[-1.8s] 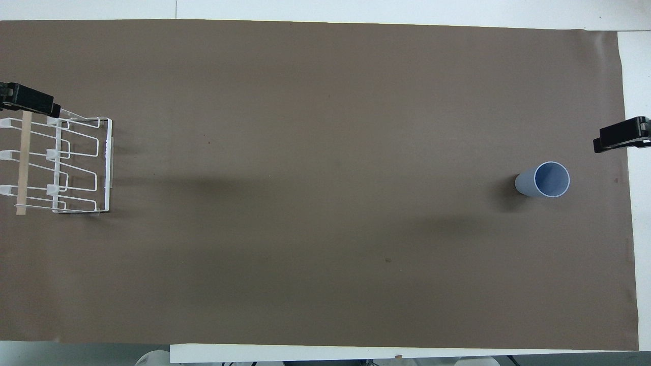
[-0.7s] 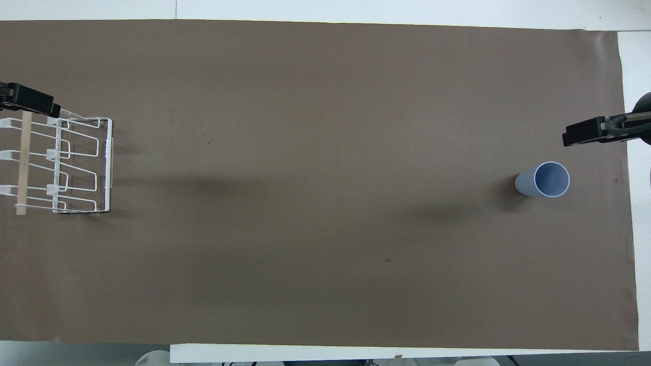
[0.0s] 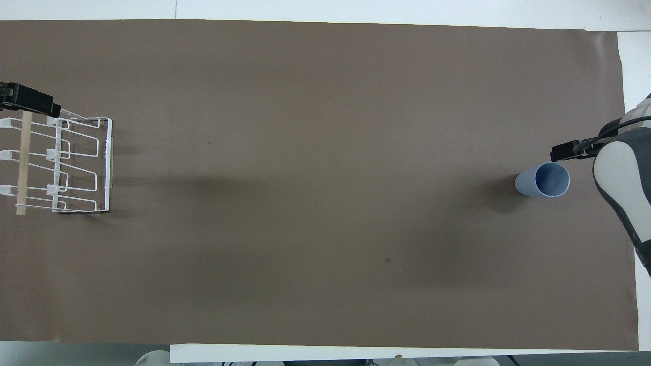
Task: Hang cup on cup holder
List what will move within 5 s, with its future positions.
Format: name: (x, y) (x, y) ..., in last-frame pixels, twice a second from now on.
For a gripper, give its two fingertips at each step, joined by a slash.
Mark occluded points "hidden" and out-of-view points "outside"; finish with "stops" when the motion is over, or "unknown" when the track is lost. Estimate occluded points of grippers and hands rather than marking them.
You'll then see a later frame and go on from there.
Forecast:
blue plastic cup: (542, 180) (542, 180) (542, 180) (543, 182) (503, 176) (447, 171) (352, 179) (291, 179) stops
robot's left gripper: (53, 110)/(0, 103) (54, 111)/(1, 104) (51, 129)/outside (51, 132)/outside (49, 134)/outside (78, 125)/(29, 151) (160, 105)/(134, 153) (229, 114)/(220, 170) (263, 139)/(255, 195) (287, 155)/(281, 208) (291, 157)/(286, 208)
robot's right gripper: (594, 151)/(553, 156) (585, 170)/(547, 175) (583, 175)/(547, 180) (561, 179)/(550, 181) (543, 177)/(541, 177) (455, 172)/(453, 172) (354, 185)/(353, 185) (307, 189)/(305, 188) stops

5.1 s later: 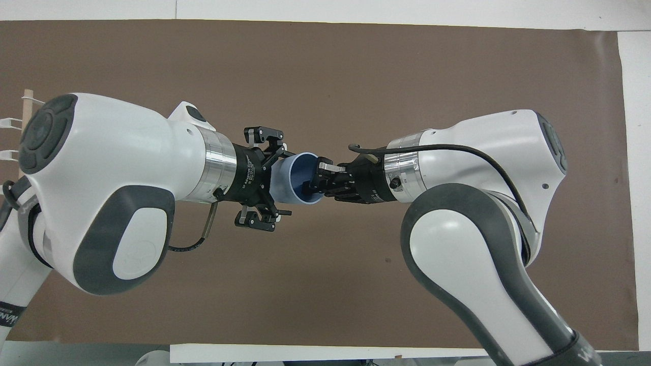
blue plastic cup: (293, 179) (292, 178) (292, 176) (296, 179) (289, 173) (239, 163) (132, 145) hidden (19, 98) (22, 98) (26, 101)
robot's left gripper: (291, 157)/(286, 209) (283, 151)/(282, 201) (286, 154)/(283, 194) (291, 157)/(286, 197) (282, 151)/(278, 191) (234, 138)/(229, 176) (119, 118)/(104, 153) (41, 90)/(14, 120) (19, 83)/(4, 116) (19, 81)/(7, 116) (29, 86)/(18, 119)
robot's right gripper: (308, 190)/(306, 189) (308, 189)/(307, 188) (311, 185)/(309, 184) (312, 191)/(300, 185) (334, 195)/(300, 176) (434, 174)/(395, 160) (550, 163)/(498, 158) outside/(609, 172) outside/(613, 175) outside/(615, 162) outside/(617, 159)

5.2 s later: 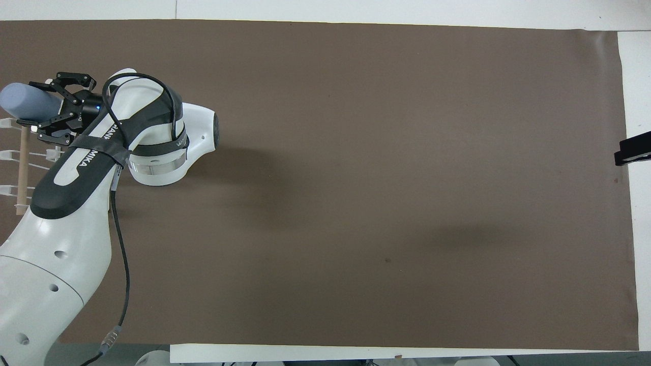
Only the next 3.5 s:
blue plastic cup: (28, 103) (65, 119) (68, 126) (71, 131) stops
robot's left gripper: (28, 86)/(18, 120) (34, 86)/(22, 124) (38, 86)/(26, 129) (54, 91)/(51, 135) (55, 101)/(37, 146) (84, 115)/(40, 147) (61, 121)/(4, 135) (55, 135)/(1, 135)

